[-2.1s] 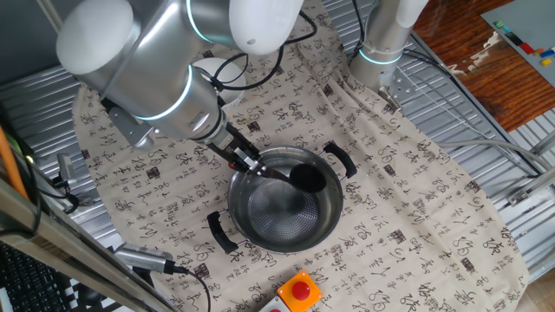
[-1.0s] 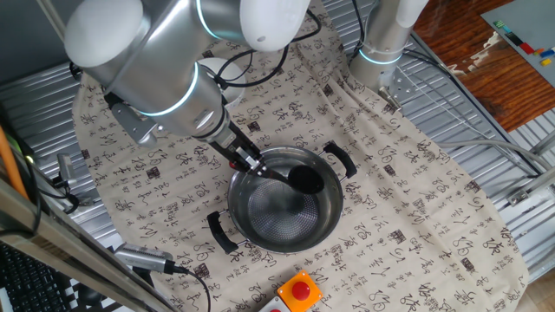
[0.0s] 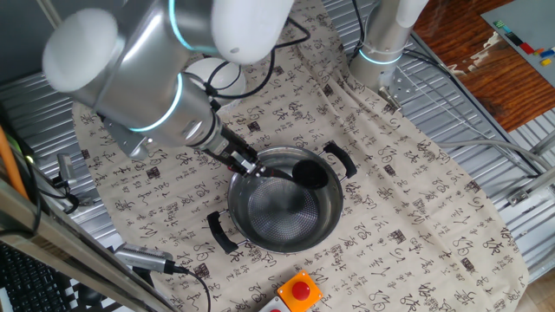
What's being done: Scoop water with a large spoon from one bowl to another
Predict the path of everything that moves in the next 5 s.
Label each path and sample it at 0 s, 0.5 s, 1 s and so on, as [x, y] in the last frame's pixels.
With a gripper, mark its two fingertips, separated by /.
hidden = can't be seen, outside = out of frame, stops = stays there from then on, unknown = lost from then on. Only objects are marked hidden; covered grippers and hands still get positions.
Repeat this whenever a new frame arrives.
black ladle with red-tipped handle: [280, 173] [281, 172] [281, 172] [281, 172] [280, 173] [280, 174] [279, 173] [279, 169] [277, 159] [277, 149] [277, 144]
robot gripper: [264, 170]/[258, 175] [265, 168]/[260, 173] [265, 169]/[260, 174] [265, 169]/[260, 174] [265, 169]/[260, 175] [265, 170]/[260, 175] [265, 169]/[259, 174] [264, 164]/[258, 169] [261, 154]/[256, 159] [261, 143]/[256, 148] [262, 137]/[256, 142]

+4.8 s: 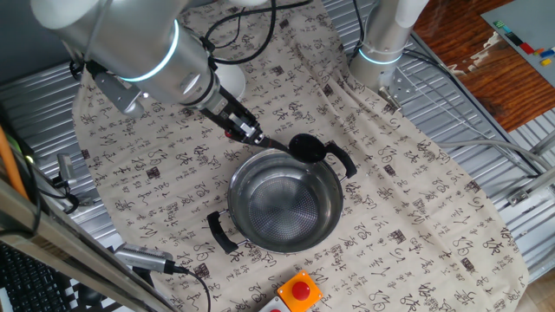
black ladle with red-tipped handle: [277, 144] [277, 144] [277, 144] [277, 145] [277, 145] [275, 142] [267, 129] [260, 115] [255, 105] stops
robot gripper: [262, 137]/[257, 142] [261, 137]/[256, 142] [261, 137]/[256, 143] [261, 138]/[256, 143] [261, 138]/[256, 143] [259, 135]/[254, 140] [252, 122]/[246, 127] [245, 107]/[239, 113] [238, 96]/[233, 101] [235, 92]/[230, 97] [235, 92]/[230, 97]

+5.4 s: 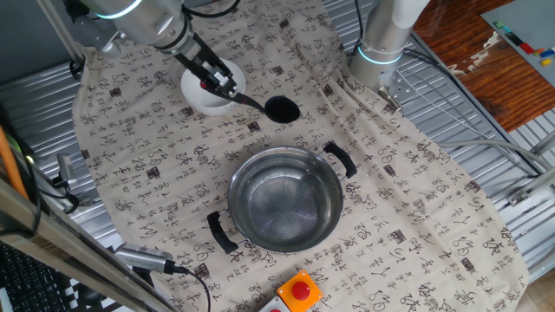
black ladle with red-tipped handle: [252, 101] [249, 97] [238, 89] [227, 80] [223, 77] [223, 77] [222, 76] [215, 72] [202, 66] [196, 63] [195, 63]
robot gripper: [235, 93]/[230, 98] [232, 88]/[226, 93] [221, 78]/[216, 83] [209, 69]/[204, 74] [205, 66]/[200, 71] [205, 66]/[200, 71] [205, 66]/[199, 71] [198, 62]/[193, 67] [184, 55]/[179, 61] [178, 53]/[173, 58] [177, 52]/[172, 58]

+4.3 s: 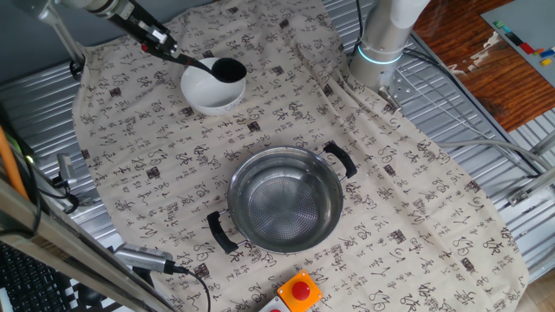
black ladle with red-tipped handle: [196, 63] [195, 63] [194, 63] [190, 64] [186, 67] [186, 68] [186, 69] [186, 70] [192, 72] stops
robot gripper: [179, 53]/[173, 58] [178, 53]/[172, 58] [177, 52]/[171, 57] [172, 55]/[166, 60] [167, 57]/[162, 62] [168, 56]/[163, 62] [169, 58]/[163, 63] [169, 60]/[164, 65] [178, 60]/[173, 66] stops

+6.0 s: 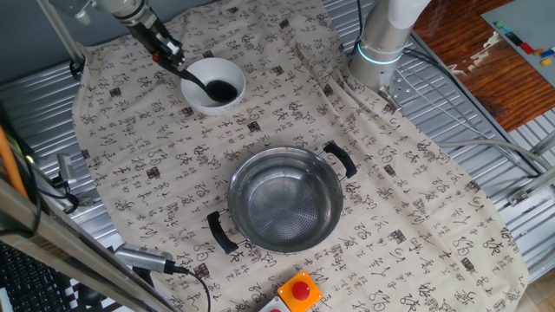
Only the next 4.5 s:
black ladle with red-tipped handle: [196, 79] [198, 80] [199, 80] [198, 87] [193, 95] stops
robot gripper: [184, 66]/[179, 71] [186, 66]/[181, 71] [188, 66]/[183, 71] [191, 64]/[184, 68] [191, 59]/[183, 63] [189, 58]/[181, 62] [188, 61]/[180, 66] [186, 65]/[178, 70] [186, 77]/[178, 82] [186, 97]/[178, 101]

